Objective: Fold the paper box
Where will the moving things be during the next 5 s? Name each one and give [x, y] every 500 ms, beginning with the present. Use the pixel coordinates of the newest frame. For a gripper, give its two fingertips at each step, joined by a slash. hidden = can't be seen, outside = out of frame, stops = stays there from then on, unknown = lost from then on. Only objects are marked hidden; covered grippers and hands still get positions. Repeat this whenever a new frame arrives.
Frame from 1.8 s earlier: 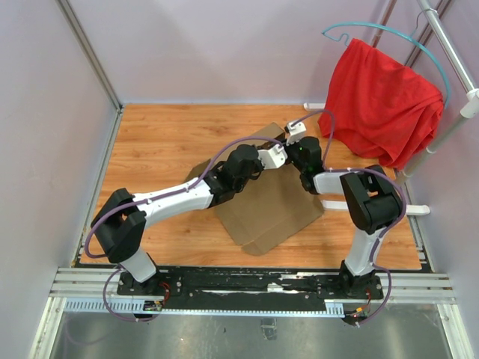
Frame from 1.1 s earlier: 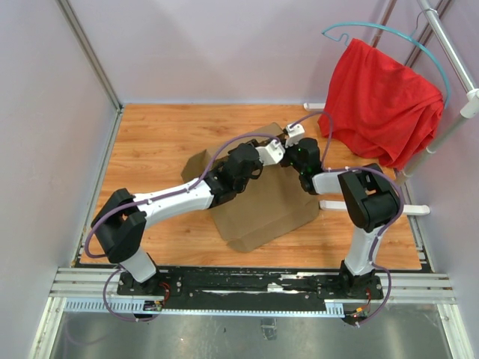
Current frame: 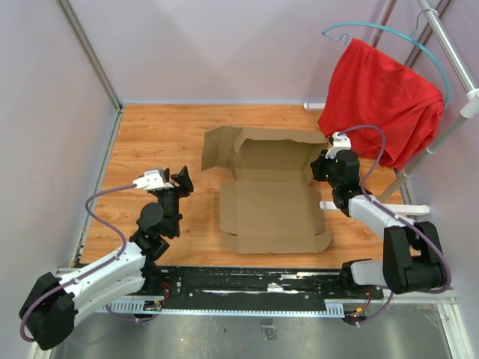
brown cardboard box: [271, 188] [274, 195] [274, 194] [273, 185] [272, 184] [270, 188] [268, 192] [263, 197] [257, 201] [248, 206] [251, 206]
robot's left gripper: [169, 168]/[184, 165] [166, 156]/[187, 157] [177, 125]/[197, 129] [205, 160]/[218, 165] [196, 148]/[211, 153] [200, 158]/[213, 164] [210, 163]/[222, 170] [215, 165]/[226, 171] [209, 165]/[220, 168] [208, 163]/[208, 163] [209, 165]/[212, 166]
robot's right gripper: [313, 163]/[313, 163] [315, 163]/[315, 162] [312, 153]/[312, 153] [306, 152]/[306, 152] [302, 155]/[303, 154] [296, 154]/[296, 154] [289, 155]/[290, 155] [284, 160]/[285, 160] [283, 166]/[283, 166] [282, 175]/[282, 175] [286, 176]/[286, 176]

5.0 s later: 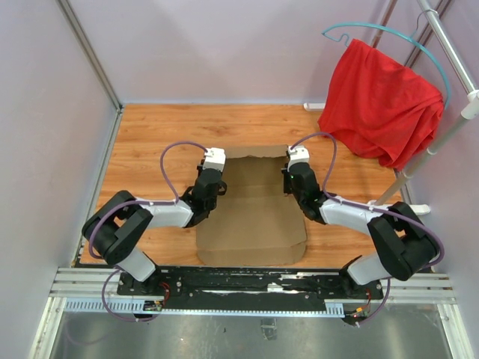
brown cardboard box: [251, 206] [254, 209] [255, 209] [256, 193] [264, 195] [266, 196] [263, 196] [262, 195] [261, 194] [261, 194] [259, 188]
robot's left gripper: [209, 166]/[213, 167] [212, 177]/[216, 178] [212, 177]/[215, 177] [206, 181]/[216, 182] [190, 177]/[199, 176] [189, 181]/[197, 181] [180, 177]/[189, 176] [164, 181]/[173, 180] [161, 184]/[171, 183] stops
robot's right gripper: [286, 176]/[286, 176] [286, 176]/[287, 176] [286, 175]/[287, 175] [285, 158]/[286, 158] [288, 141]/[288, 141] [279, 154]/[281, 152] [267, 154]/[281, 145] [209, 170]/[220, 159] [206, 172]/[217, 161] [205, 175]/[215, 165] [210, 179]/[214, 175]

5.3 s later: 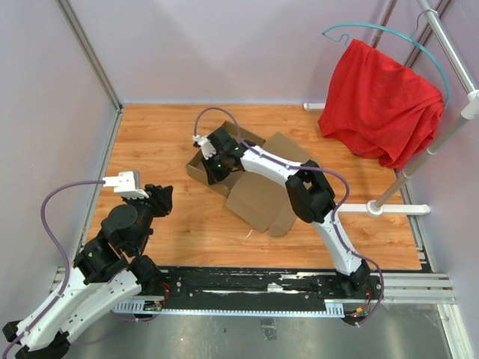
brown cardboard box: [255, 177] [261, 177] [258, 177] [258, 180] [263, 185] [260, 183] [254, 177] [254, 184] stops
robot's right gripper: [210, 184]/[210, 183] [224, 188]/[234, 177] [230, 191]/[231, 189] [238, 214]/[238, 212] [240, 218]/[240, 205] [213, 223]/[211, 210] [207, 220]/[207, 219] [232, 237]/[228, 229] [235, 196]/[235, 195] [231, 201]/[258, 201] [245, 211]/[265, 221]

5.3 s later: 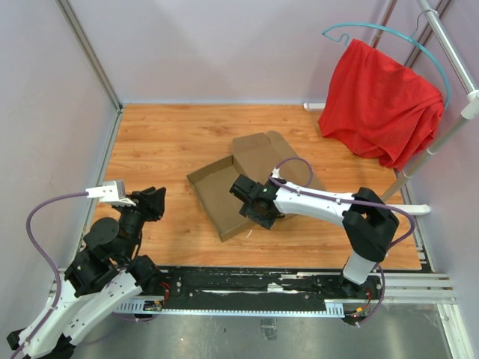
brown cardboard box: [254, 185] [251, 182] [247, 178] [247, 178] [243, 181] [239, 179] [238, 175] stops
robot's left gripper: [155, 187]/[164, 187] [156, 187]/[164, 187] [159, 187]/[168, 187] [160, 187]/[169, 187] [160, 187]/[169, 187] [160, 187]/[169, 187] [162, 187]/[171, 187] [172, 177]/[190, 176] [179, 151]/[195, 143] [182, 164]/[194, 155] [182, 157]/[194, 150]
robot's right gripper: [248, 216]/[262, 224] [261, 211]/[262, 211] [272, 196]/[289, 195] [273, 181]/[292, 180] [268, 213]/[280, 211] [276, 202]/[277, 202] [273, 198]/[278, 197] [281, 162]/[297, 164] [277, 149]/[293, 152] [275, 154]/[288, 157] [274, 151]/[284, 153]

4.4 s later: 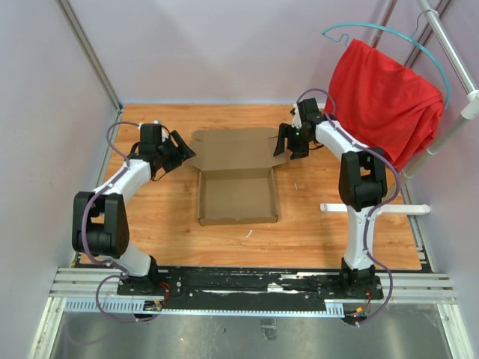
brown cardboard box: [237, 175] [237, 175] [234, 177] [230, 179] [227, 180] [227, 180] [226, 180] [233, 180] [246, 179] [256, 178] [254, 174]
robot's left gripper: [181, 163]/[194, 154] [182, 159]/[194, 151] [185, 158]/[194, 152] [187, 157]/[195, 152] [190, 160]/[196, 156] [191, 160]/[196, 157] [193, 157]/[194, 157] [198, 156]/[198, 156] [199, 146]/[202, 146] [186, 126]/[201, 125] [206, 119]/[221, 129]
robot's right gripper: [275, 155]/[290, 158] [274, 150]/[284, 152] [271, 153]/[279, 154] [266, 152]/[275, 153] [259, 150]/[268, 149] [253, 152]/[262, 150] [257, 156]/[263, 155] [268, 157]/[269, 157] [279, 153]/[279, 153] [294, 160]/[294, 160] [294, 159]/[294, 159]

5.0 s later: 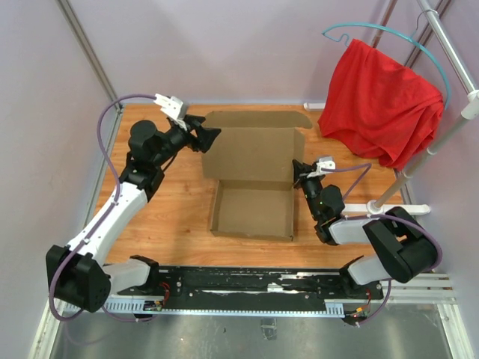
brown cardboard box: [254, 174] [250, 181] [247, 189] [249, 199] [250, 197] [251, 197] [253, 191] stops
robot's left gripper: [206, 119]/[220, 129] [211, 114]/[227, 126] [221, 114]/[233, 131] [233, 125]/[239, 143] [231, 128]/[236, 146] [229, 135]/[235, 151] [235, 148]/[235, 148] [249, 144]/[249, 144] [250, 148]/[250, 148] [250, 148]/[250, 148] [248, 142]/[249, 146]
robot's right gripper: [294, 159]/[294, 159] [290, 161]/[290, 161] [283, 167]/[284, 167] [283, 168]/[284, 168] [285, 168]/[285, 167] [285, 168]/[286, 167] [282, 169]/[293, 163] [293, 149]/[318, 138] [294, 164]/[315, 148] [290, 158]/[309, 143] [298, 144]/[299, 142]

